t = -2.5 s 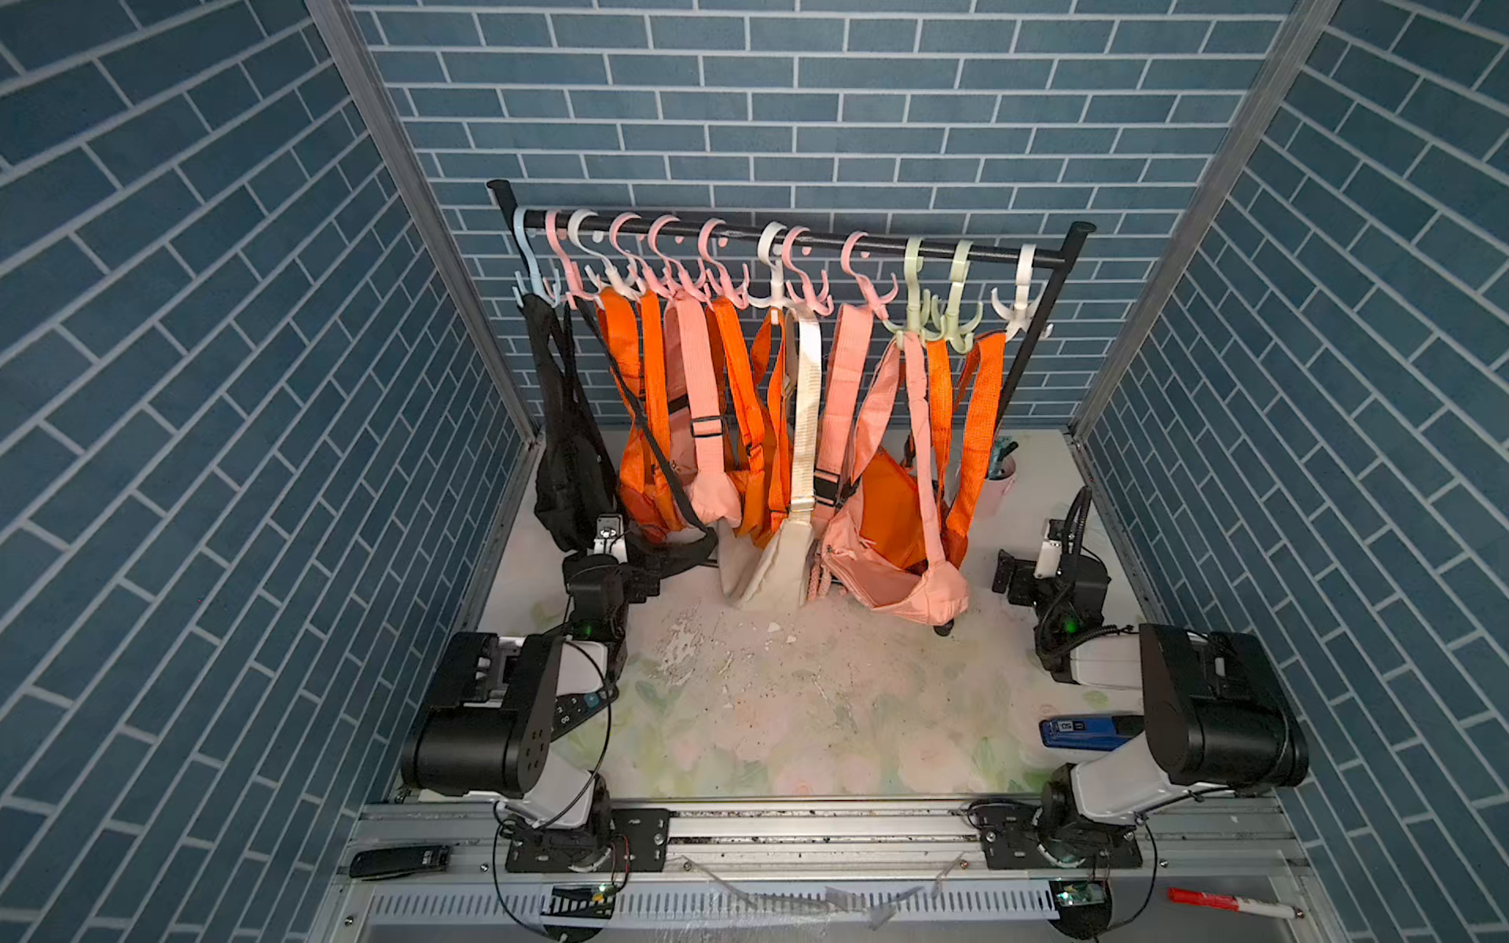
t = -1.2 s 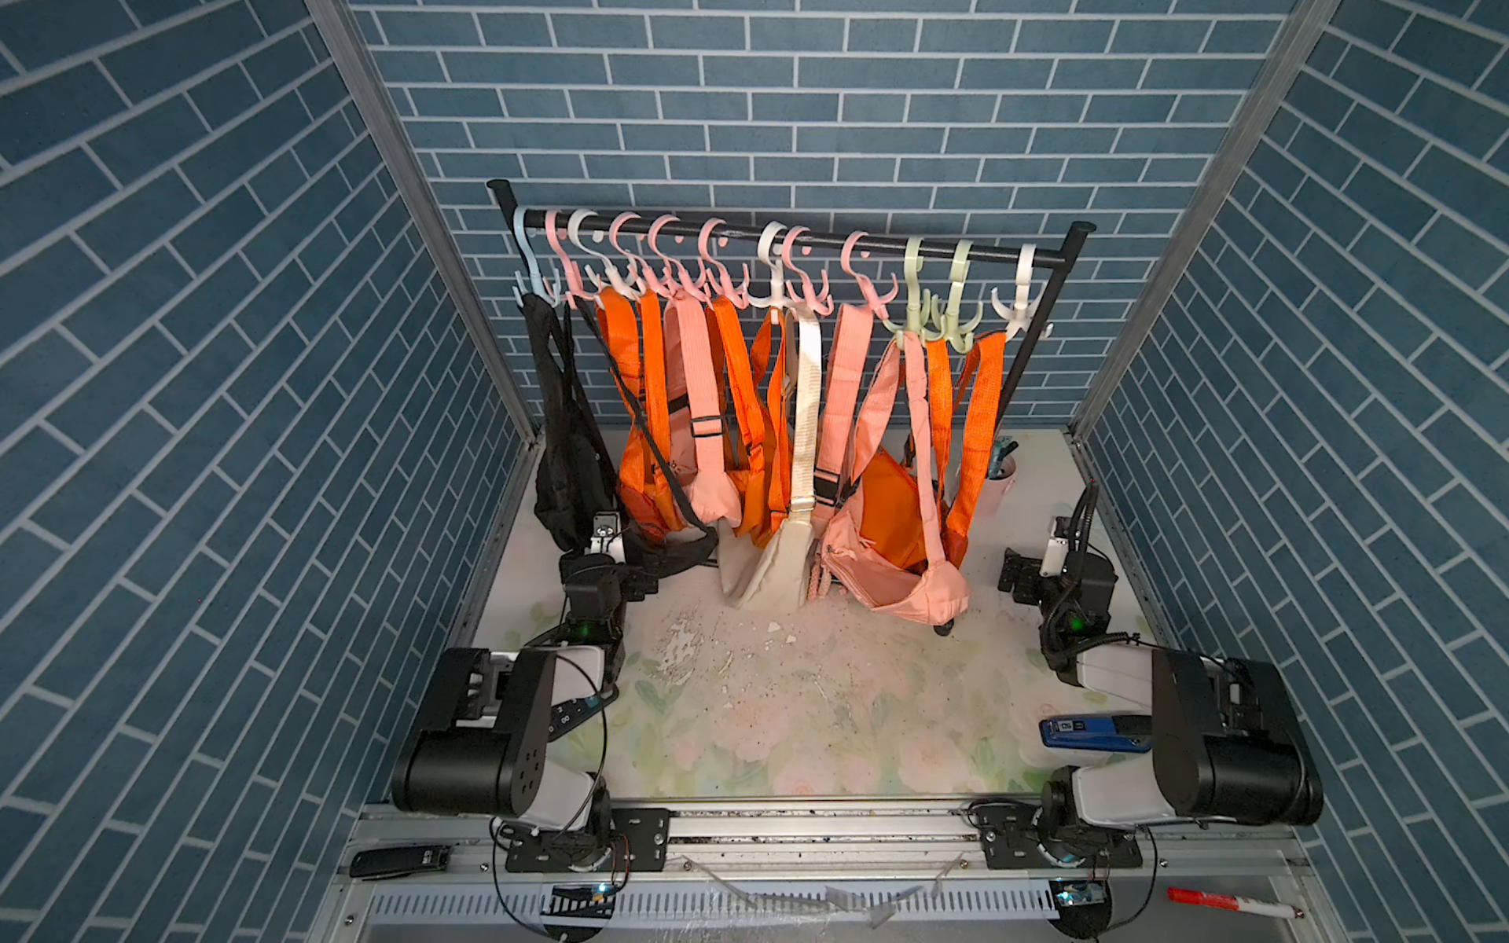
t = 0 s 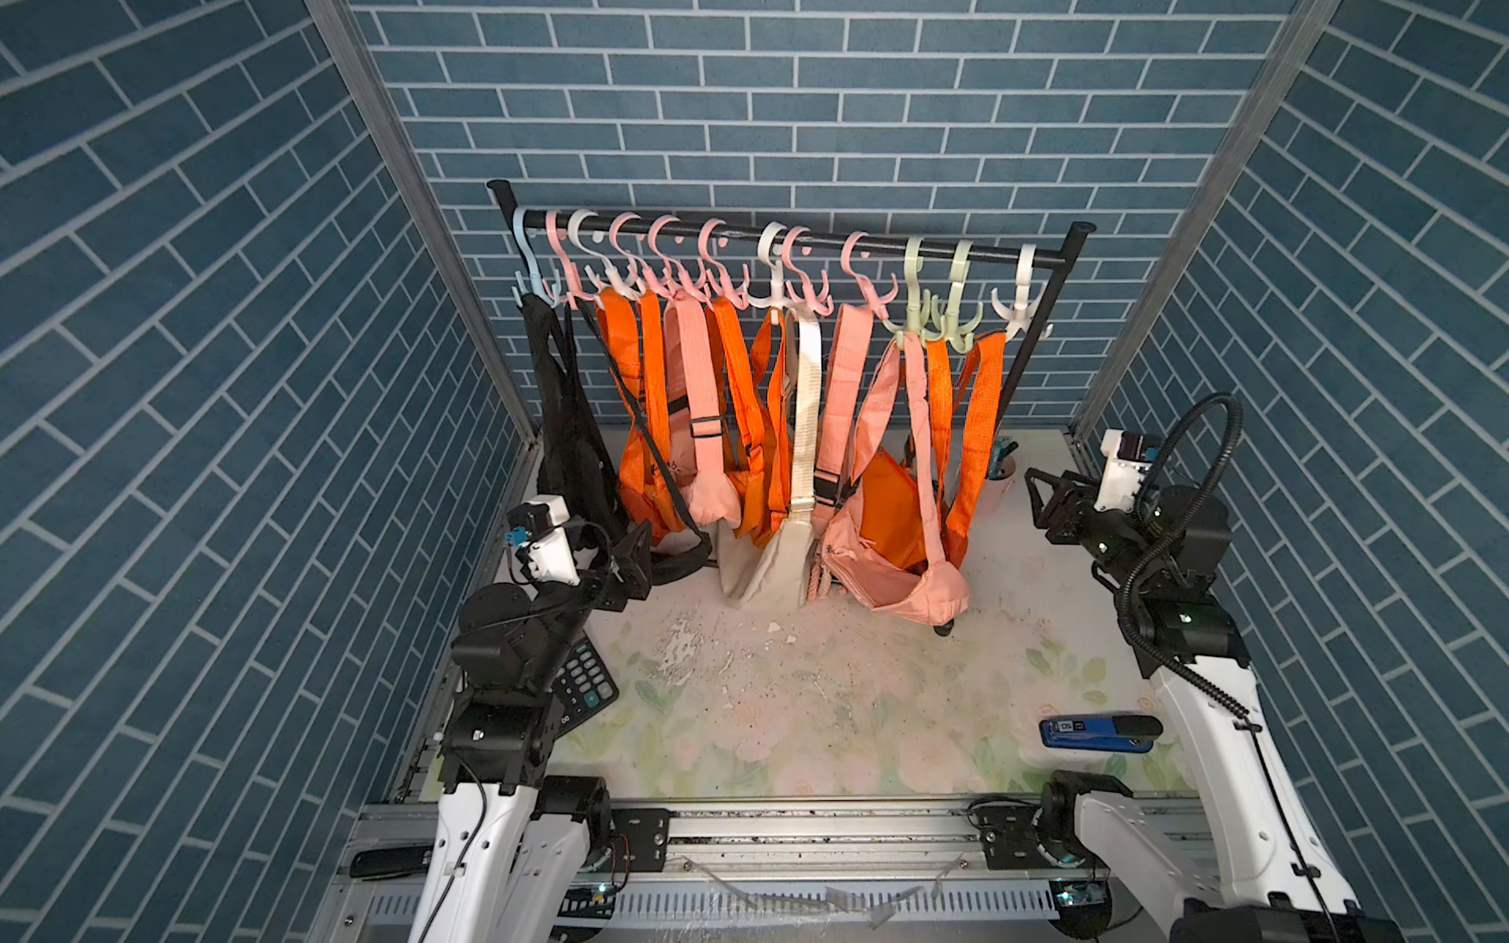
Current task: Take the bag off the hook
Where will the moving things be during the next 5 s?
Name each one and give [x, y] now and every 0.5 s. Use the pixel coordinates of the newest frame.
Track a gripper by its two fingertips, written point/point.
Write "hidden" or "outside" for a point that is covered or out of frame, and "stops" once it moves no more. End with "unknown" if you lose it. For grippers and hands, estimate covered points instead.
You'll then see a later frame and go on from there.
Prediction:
pink waist bag: [896, 538] [896, 538] [896, 538] [897, 531] [902, 497] [905, 470] stops
orange crescent bag: [901, 490] [901, 490] [901, 490] [900, 485] [899, 459] [897, 438] stops
black hanging rack with hooks: [780, 377] [781, 376] [782, 376] [782, 372] [775, 358] [768, 346] stops
robot's left gripper: [584, 518]/[650, 523] [610, 530]/[667, 535] [618, 542]/[675, 547] [620, 542]/[676, 548] [625, 545]/[681, 550] [632, 547]/[687, 552] [645, 545]/[700, 558] [647, 545]/[702, 565] [650, 538]/[706, 559] [657, 504]/[711, 522] [665, 505]/[719, 524]
robot's right gripper: [1028, 472]/[1060, 475] [1002, 441]/[1036, 443] [987, 432]/[1009, 434] [977, 410]/[988, 410] [965, 378]/[975, 379] [953, 353]/[961, 352] [942, 340]/[949, 339] [942, 351]/[953, 350] [951, 395]/[981, 395] [978, 405]/[1006, 406] [946, 409]/[971, 407]

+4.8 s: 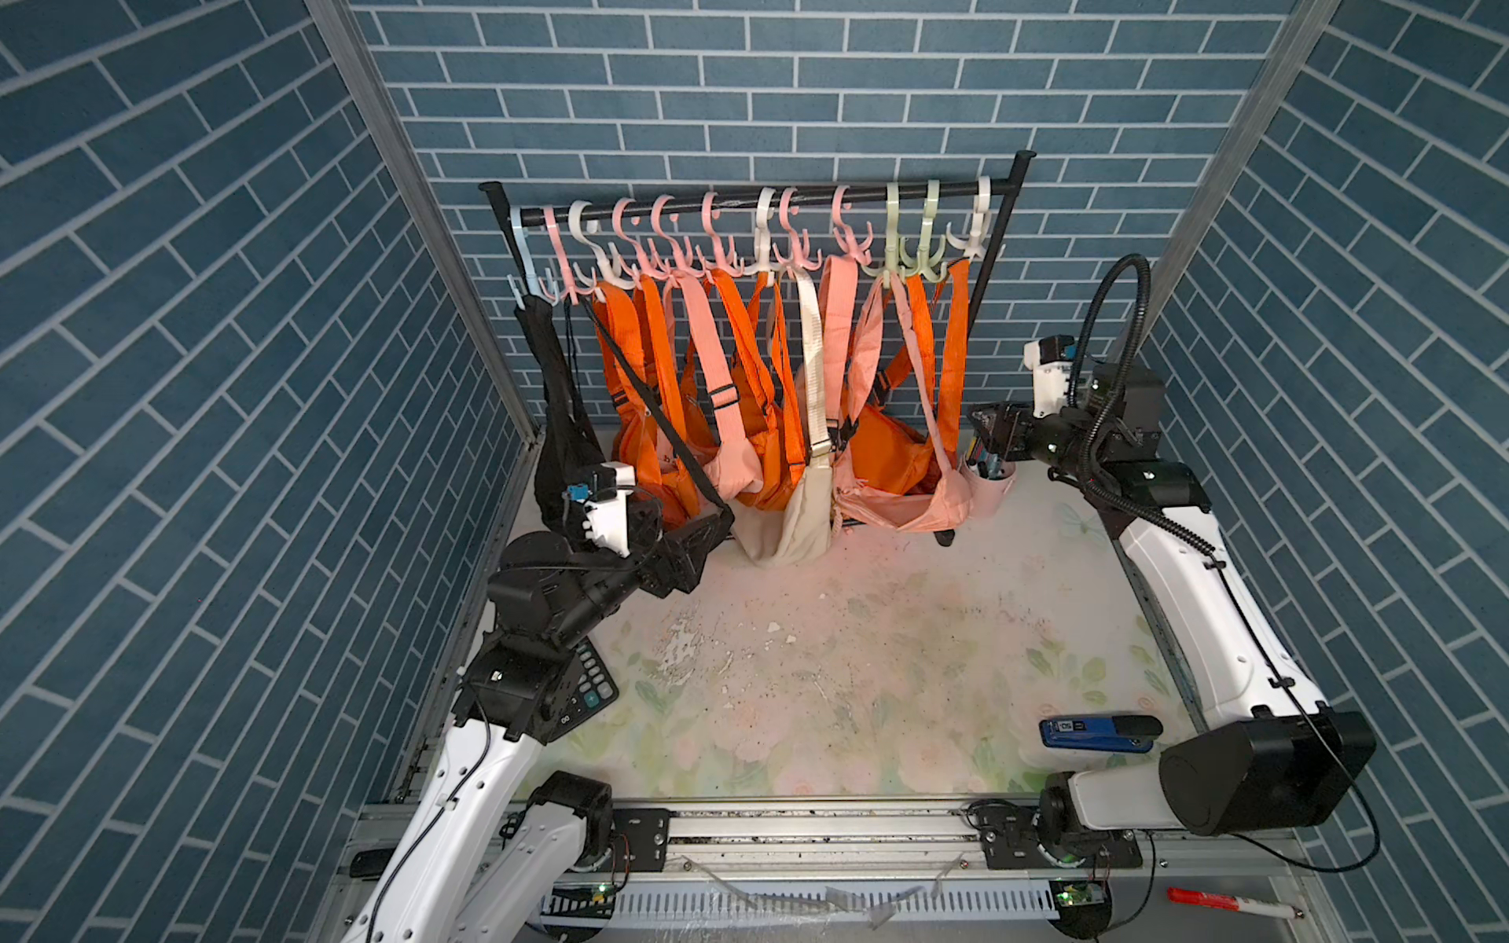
robot's left gripper: [664, 501]/[718, 520] [665, 506]/[719, 525] [666, 508]/[720, 528] [685, 483]/[737, 501] [762, 414]/[804, 432] [812, 383]/[858, 404] [841, 370]/[887, 390] [849, 371]/[885, 385] [870, 378]/[872, 379] [872, 345]/[875, 346] [870, 329]/[872, 330]
robot's right gripper: [967, 411]/[993, 411] [917, 394]/[938, 391] [915, 385]/[917, 385] [919, 388]/[920, 388] [945, 384]/[945, 384] [958, 374]/[959, 374] [957, 378]/[958, 378] [955, 380]/[955, 380] [952, 383]/[953, 383] [941, 378]/[941, 378] [951, 352]/[952, 352]

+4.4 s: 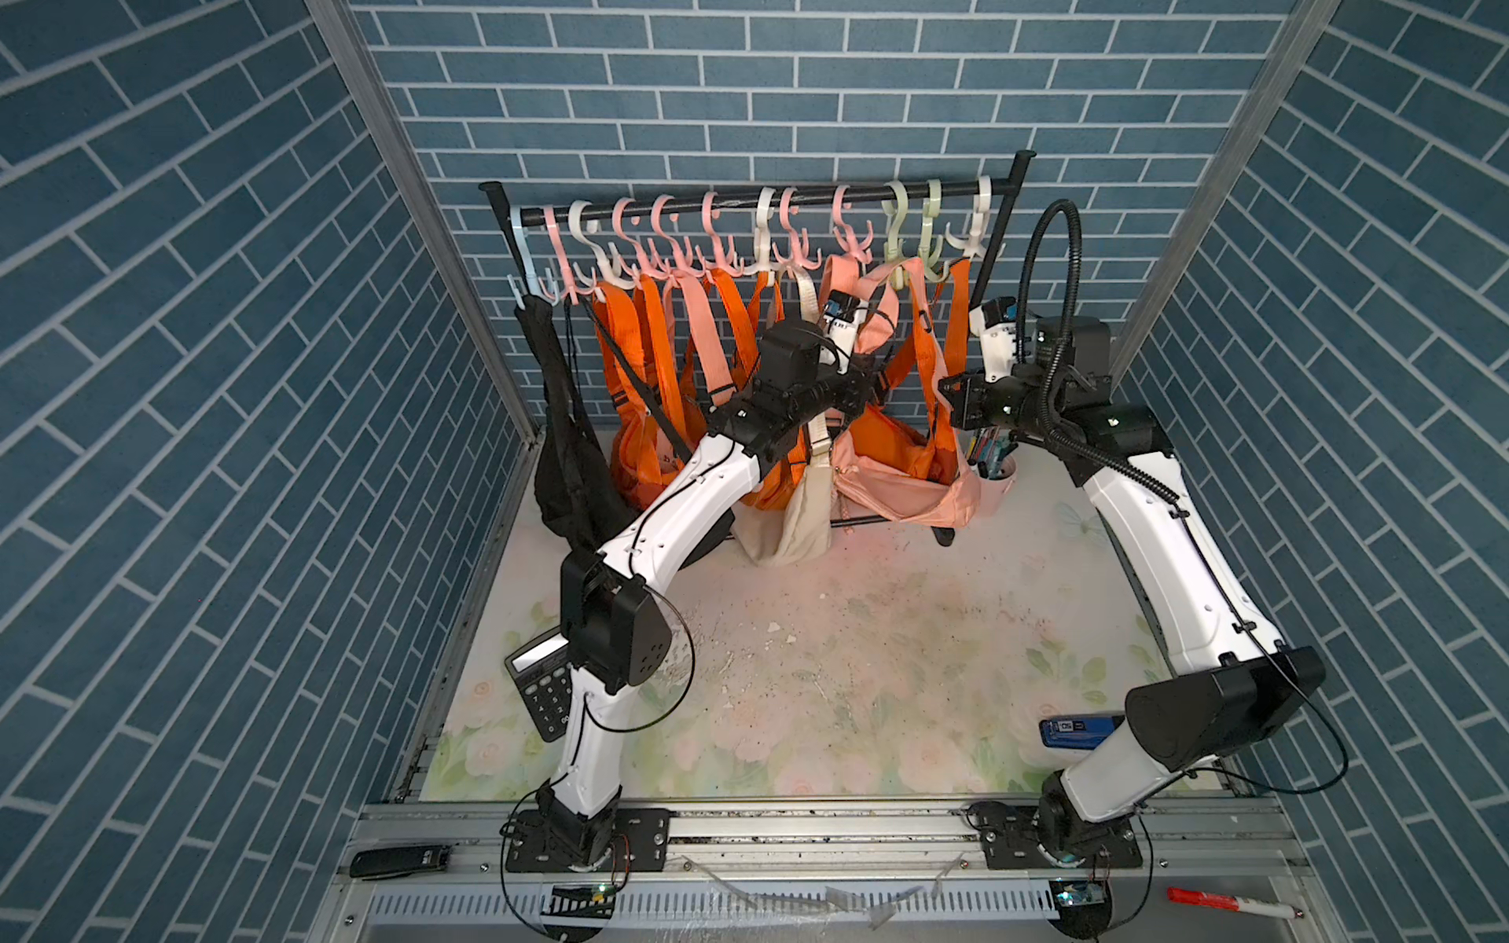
pink waist bag: [905, 453] [908, 437] [911, 437] [931, 491] [971, 556] [1010, 647] [995, 688] [981, 701] [967, 680] [953, 652] [947, 639]
robot's left gripper: [871, 357]/[873, 358] [872, 322]/[875, 322] [851, 346]/[853, 347] [875, 434]/[877, 436] [911, 515]/[913, 518] [958, 614]/[960, 616] [932, 682]/[934, 686] [914, 647]/[916, 650] [906, 580]/[908, 581] [906, 561]/[908, 562] [889, 557]/[891, 558]
robot's right gripper: [941, 384]/[942, 384] [951, 350]/[951, 350] [974, 375]/[975, 375] [1019, 422]/[1020, 422] [1076, 483]/[1077, 483] [1109, 558]/[1110, 559] [1096, 618]/[1096, 618] [1121, 630]/[1121, 630] [1062, 580]/[1063, 580] [1049, 559]/[1049, 559] [1024, 563]/[1024, 563]

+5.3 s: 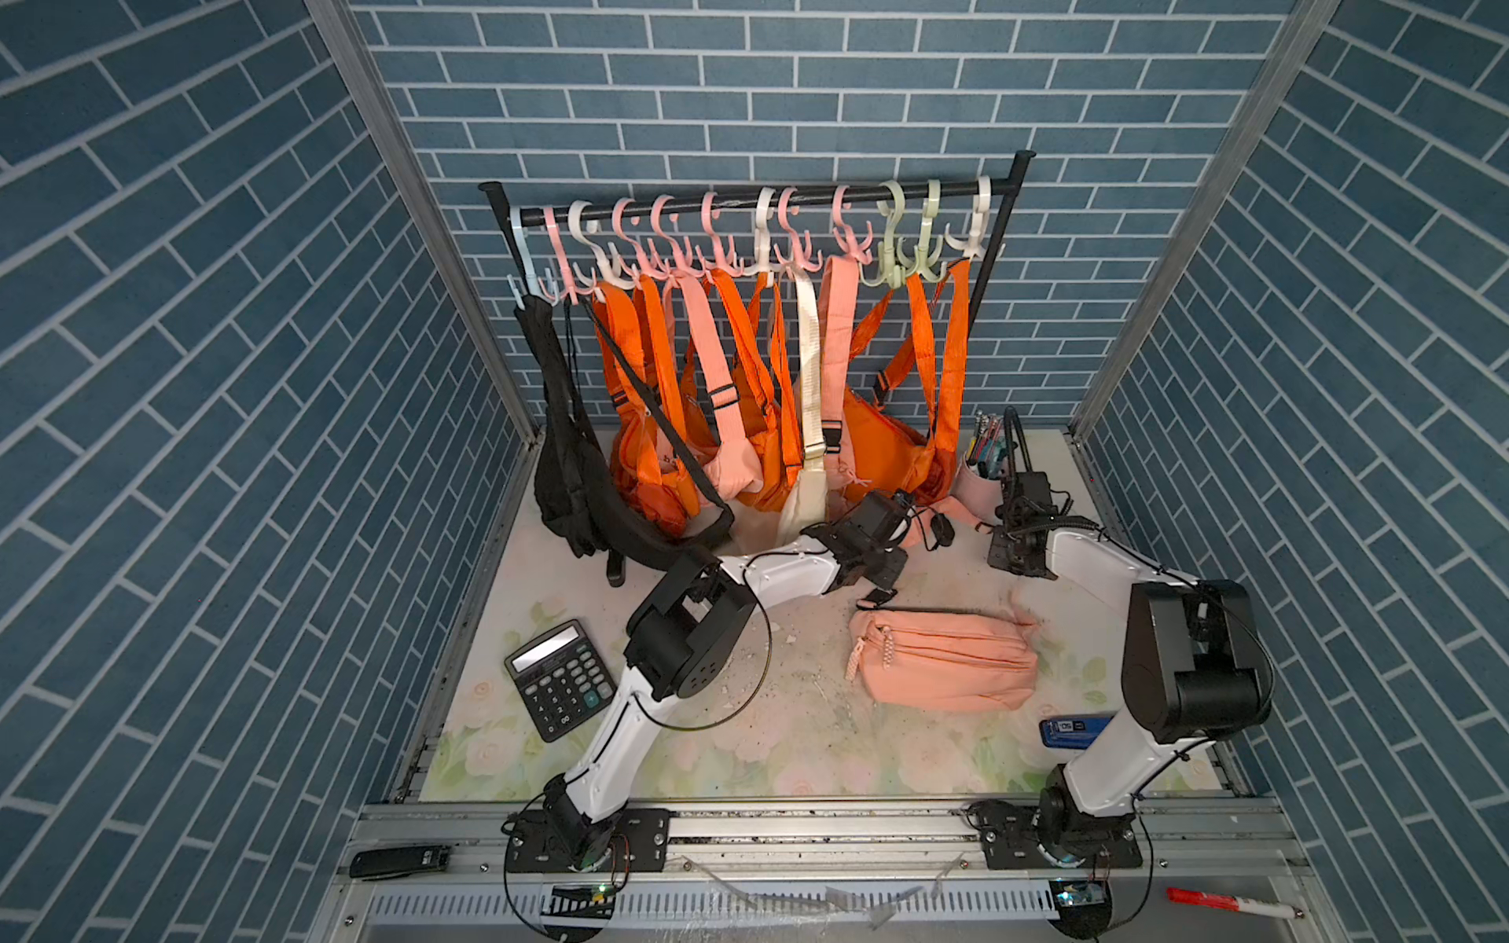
robot's left gripper: [886, 553]/[893, 557] [881, 549]/[905, 565] [870, 528]/[910, 551] [850, 509]/[899, 536] [806, 500]/[863, 529] [730, 534]/[792, 568] [720, 563]/[780, 598] [726, 562]/[785, 594] [729, 542]/[788, 574] [723, 540]/[782, 574] [705, 553]/[765, 590]
robot's right gripper: [1021, 558]/[1022, 558] [1009, 558]/[1033, 564] [1015, 529]/[1053, 540] [1029, 531]/[1074, 544] [1035, 525]/[1083, 537] [1002, 496]/[1034, 501] [973, 434]/[999, 438] [950, 389]/[975, 394] [931, 362]/[948, 365] [913, 358]/[930, 361] [906, 365]/[907, 366]

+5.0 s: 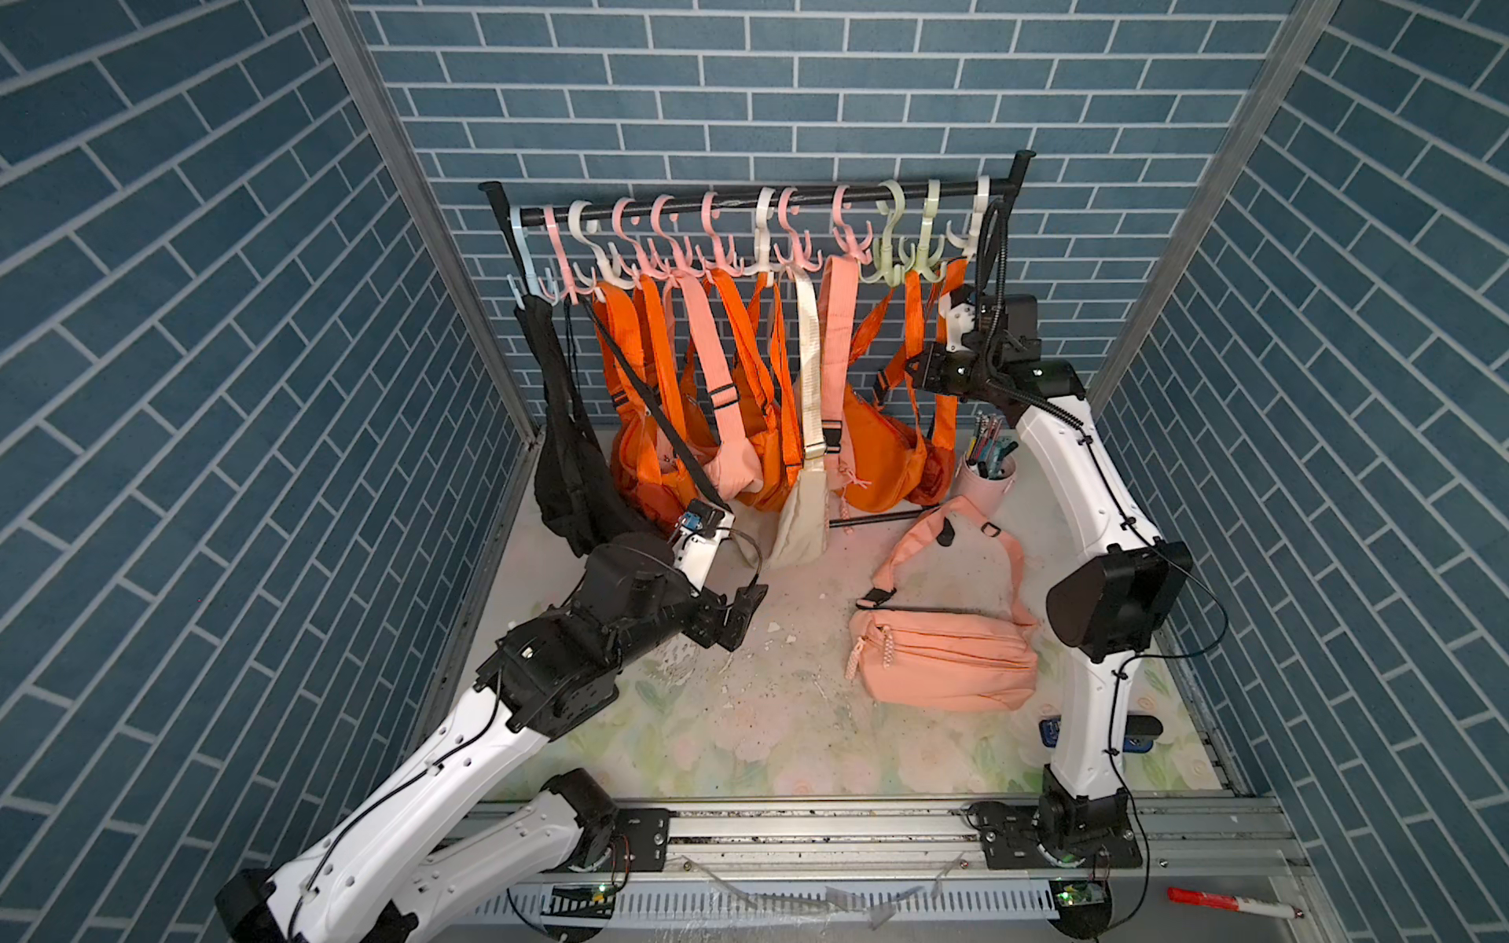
orange crescent bag: [887, 434] [890, 435] [896, 437] [908, 444] [920, 458] stops
robot's left gripper: [705, 553]/[765, 590] [703, 536]/[765, 572] [727, 498]/[790, 535] [774, 452]/[834, 489] [814, 409]/[872, 445] [859, 383]/[912, 416] [889, 356]/[940, 389] [909, 342]/[959, 373] [909, 326]/[950, 350] [931, 328]/[936, 332] [932, 332]/[933, 332]
robot's right gripper: [906, 365]/[907, 366] [918, 386]/[919, 386] [938, 395]/[939, 395] [954, 399]/[955, 399] [966, 396]/[967, 396] [968, 399]/[969, 399] [958, 415]/[959, 415] stops

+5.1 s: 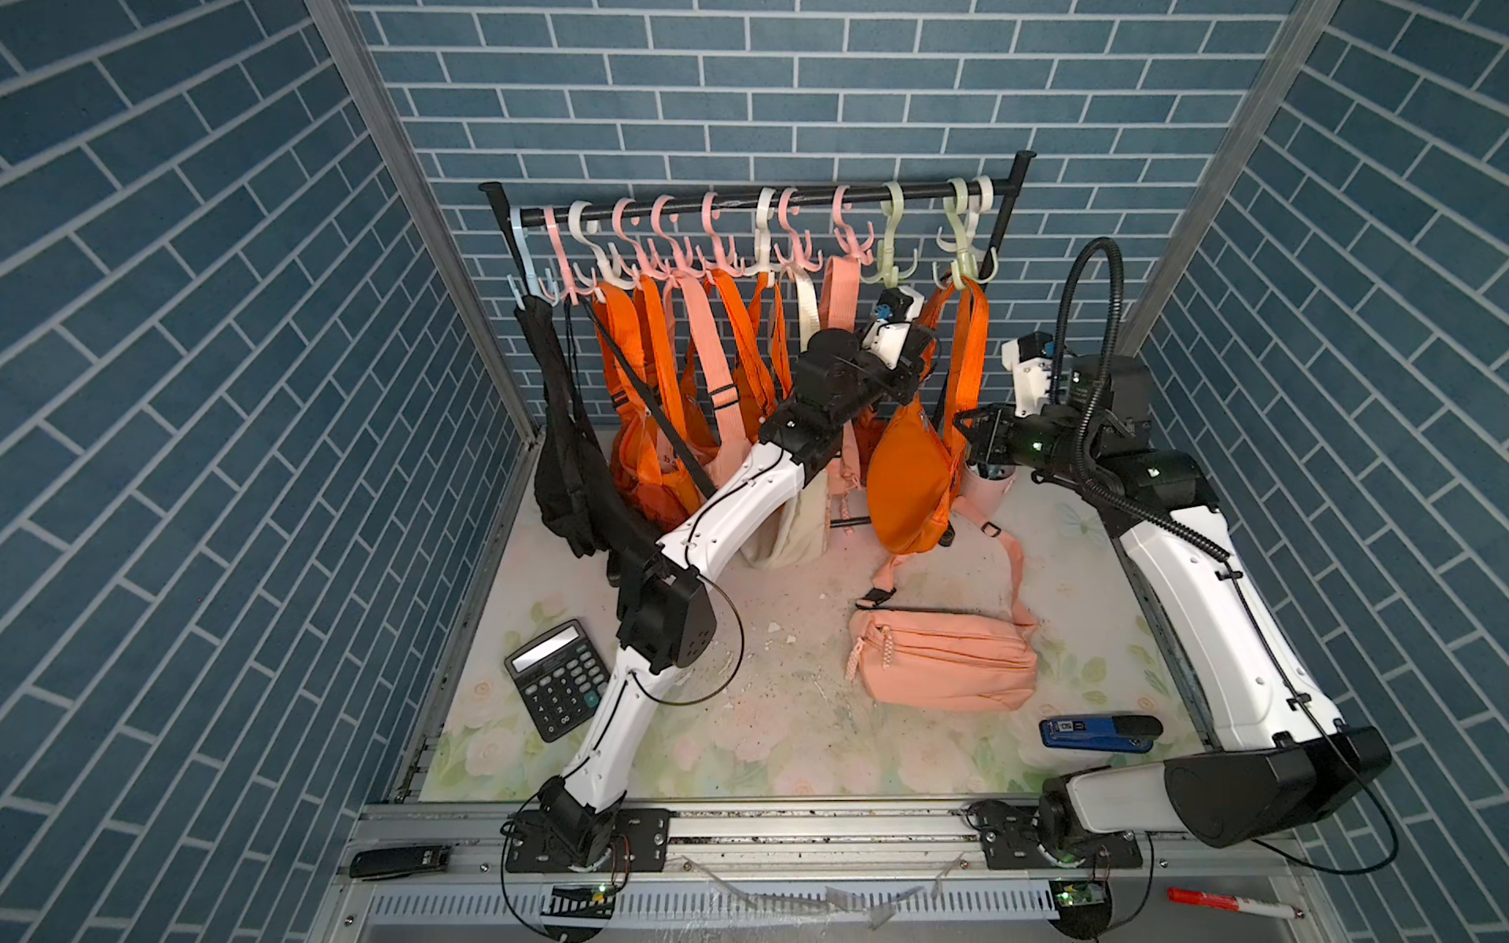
orange crescent bag: [917, 453] [915, 430] [920, 417] [923, 401] [922, 390] [899, 382] [900, 396] [901, 410] [907, 406] [907, 397] [903, 389]
robot's left gripper: [930, 328]/[931, 328] [911, 304]/[913, 305] [888, 292]/[889, 292] [872, 276]/[873, 277] [866, 265]/[867, 266] [842, 247]/[844, 248] [830, 277]/[832, 277] [837, 330]/[839, 331] [855, 345]/[857, 346] [845, 319]/[846, 319] [797, 283]/[798, 283]
robot's right gripper: [957, 419]/[958, 419] [978, 377]/[979, 377] [988, 348]/[989, 348] [990, 314]/[991, 314] [993, 275]/[993, 275] [988, 221]/[988, 222] [973, 230]/[973, 230] [957, 263]/[957, 264] [962, 260]/[962, 261] [966, 206]/[966, 206] [937, 227]/[938, 228]

